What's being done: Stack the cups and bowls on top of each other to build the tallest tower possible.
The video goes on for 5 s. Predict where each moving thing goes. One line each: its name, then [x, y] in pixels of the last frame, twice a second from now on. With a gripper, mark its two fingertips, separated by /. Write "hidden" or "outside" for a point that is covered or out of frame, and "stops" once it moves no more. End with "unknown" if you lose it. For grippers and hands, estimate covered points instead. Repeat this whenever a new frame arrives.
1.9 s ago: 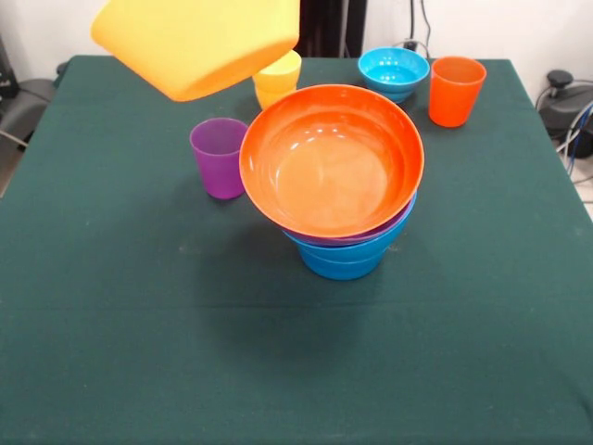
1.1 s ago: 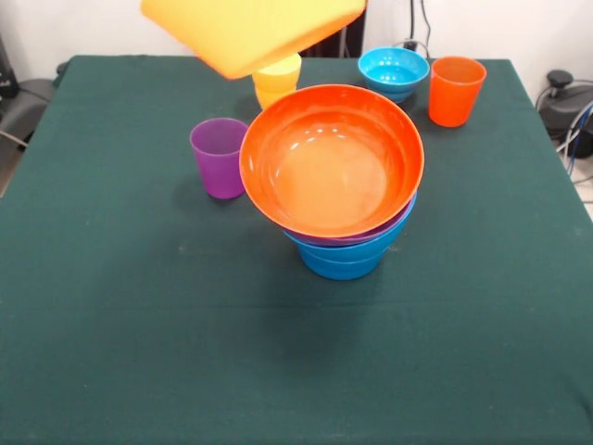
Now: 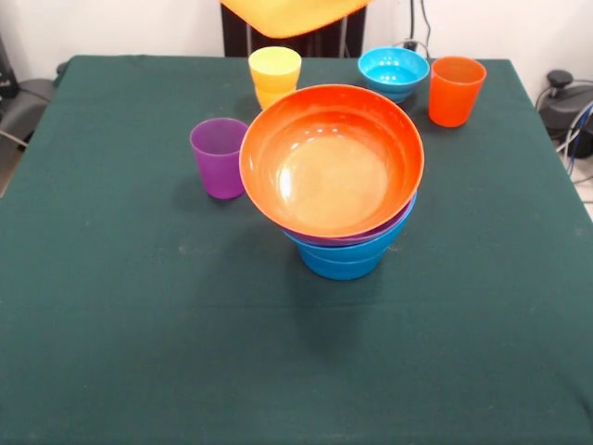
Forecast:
large yellow bowl: [308, 0] [328, 0] [320, 38] [305, 61] [284, 66] [282, 92] [285, 124] [282, 135] [284, 132] [294, 111] [299, 65]
large orange bowl: [332, 161] [332, 161] [332, 161] [332, 161] [332, 161] [332, 161] [332, 161] [322, 155] [314, 150] stops
gripper: outside outside outside outside outside [394, 33]/[394, 33] [391, 78]/[391, 78] [377, 94]/[377, 94] [373, 91]/[373, 91] [384, 75]/[384, 75] [390, 18]/[390, 18]

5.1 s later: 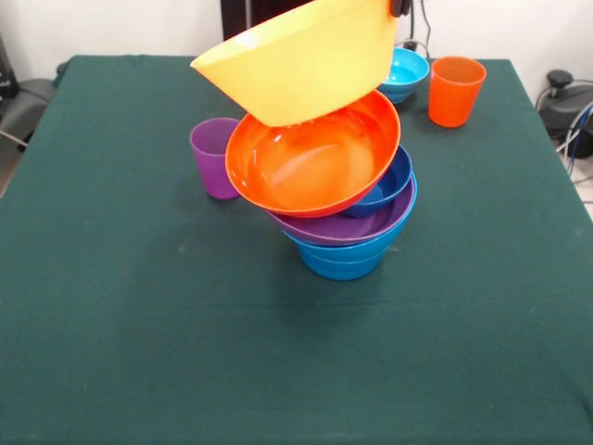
large yellow bowl: [300, 55] [303, 57] [303, 61] [301, 68] [294, 98] [286, 125] [300, 127] stops
gripper: [393, 12]/[393, 12] [398, 17]/[398, 17] [398, 21]/[398, 21] [397, 30]/[397, 30] [386, 65]/[386, 65] [376, 101]/[376, 101] [398, 114]/[354, 99] [403, 112]/[358, 98] [425, 88]/[376, 75] outside outside

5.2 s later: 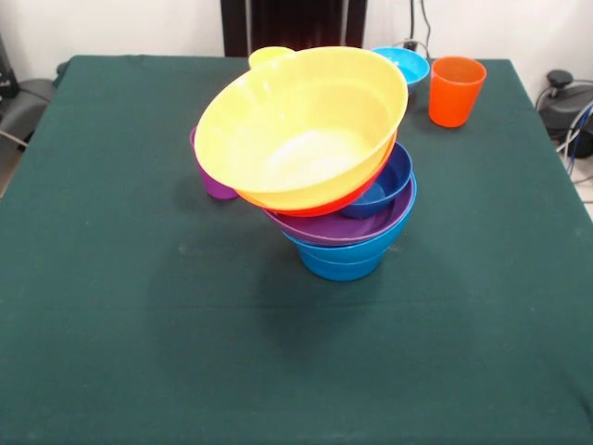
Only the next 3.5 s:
gripper: outside outside outside outside [451, 10]/[403, 2] [427, 62]/[380, 54] [417, 102]/[374, 94] [416, 84]/[373, 75]

